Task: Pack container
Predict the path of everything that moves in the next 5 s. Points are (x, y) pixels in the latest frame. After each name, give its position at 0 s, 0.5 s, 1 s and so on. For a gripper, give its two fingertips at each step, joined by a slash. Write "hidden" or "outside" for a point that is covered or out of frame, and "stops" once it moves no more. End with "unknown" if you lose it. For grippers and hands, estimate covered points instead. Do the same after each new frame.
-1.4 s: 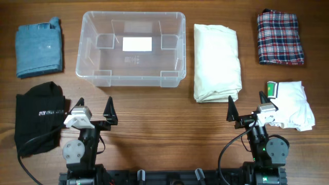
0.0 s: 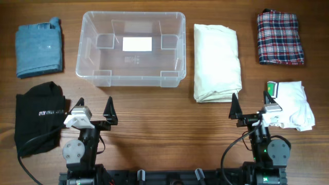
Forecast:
cream folded cloth: (217, 63) (217, 63) (217, 63) (217, 63) (211, 64) (218, 53) (192, 21) (164, 22) (140, 25) (136, 37) (138, 54)
robot's right gripper: (234, 93)/(263, 90) (238, 27)/(265, 29) (228, 57)/(243, 60) (223, 60)/(235, 64) (217, 63)/(218, 63) (240, 40)/(241, 40) (190, 11)/(191, 9) (142, 12)/(143, 11) (144, 22)/(145, 21) (136, 32)/(136, 25) (112, 45)/(124, 25)

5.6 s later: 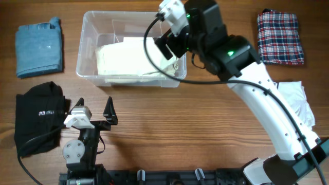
red plaid folded cloth: (280, 38) (280, 38) (280, 38) (280, 38) (267, 34) (245, 26) (224, 19) (167, 26) (104, 40) (101, 39) (110, 47)
robot's right gripper: (157, 39)/(179, 16) (283, 9)/(312, 12) (306, 40)/(326, 51) (293, 54)/(310, 65) (291, 51)/(306, 60) (282, 50)/(282, 50) (246, 8)/(247, 8) (170, 11)/(171, 11) (102, 38)/(102, 37) (97, 32)/(98, 31) (92, 44)/(101, 30)

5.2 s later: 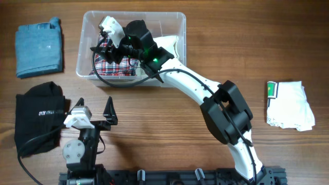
white garment with green label: (289, 105) (289, 105) (289, 105) (289, 105) (286, 103) (279, 99) (269, 94) (268, 94) (268, 93) (261, 84) (232, 52)
robot's right gripper: (93, 48)/(102, 32) (178, 29)/(202, 11) (299, 58)/(324, 79) (309, 104)/(321, 130) (304, 93)/(328, 109) (294, 93)/(302, 103) (282, 74)/(285, 80) (285, 90)/(293, 112) (279, 99)/(288, 115) (273, 91)/(274, 92) (228, 39)/(229, 39)

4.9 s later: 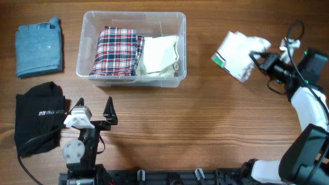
white garment with green label: (240, 55) (210, 45) (180, 35) (159, 40) (157, 48) (156, 52) stops
robot's left gripper: (85, 98)/(111, 97) (85, 98)/(111, 97) (85, 98)/(111, 97) (85, 98)/(111, 97) (85, 98)/(111, 97) (85, 98)/(111, 97) (85, 98)/(111, 97) (85, 98)/(111, 97) (85, 98)/(111, 97) (86, 98)/(112, 97) (75, 107)/(103, 97)
robot's right gripper: (248, 52)/(248, 53) (189, 18)/(189, 18) (176, 28)/(176, 28) (159, 36)/(159, 36) (146, 28)/(152, 50) (141, 20)/(167, 31) (151, 39)/(152, 39) (154, 61)/(154, 61) outside (247, 13)/(275, 28) (247, 13)/(275, 28)

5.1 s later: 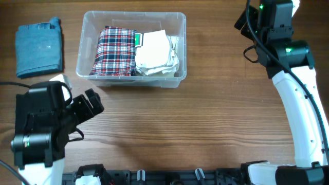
black folded garment: (40, 119) (40, 119) (40, 119) (38, 118) (37, 111) (60, 74) (126, 27) (167, 32) (171, 39) (166, 42) (160, 45)
robot's left gripper: (73, 109)/(100, 96) (43, 114)/(72, 103) (42, 118)/(68, 105) (39, 108)/(66, 102) (43, 102)/(44, 102) (37, 59)/(39, 59) (124, 4)/(125, 5) (164, 16)/(165, 16) (167, 23)/(167, 22) (162, 32)/(168, 25) (119, 46)/(133, 40)

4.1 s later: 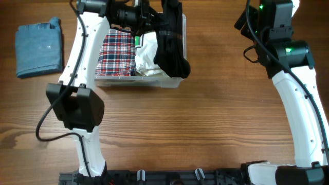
black folded garment: (171, 40) (165, 43) (158, 46) (153, 48) (158, 47) (155, 48) stops
folded blue jeans: (39, 49) (39, 49) (39, 49) (39, 49) (39, 49) (39, 49) (39, 49) (39, 49) (39, 49) (61, 42) (84, 35)
robot's left gripper: (167, 25)/(167, 24) (159, 33)/(168, 23) (109, 46)/(124, 42) (126, 39)/(144, 38) (141, 31)/(160, 32) (96, 30)/(122, 26) (27, 41)/(54, 29) (37, 51)/(63, 45) (36, 52)/(61, 50) (44, 53)/(45, 53) (46, 13)/(47, 12)

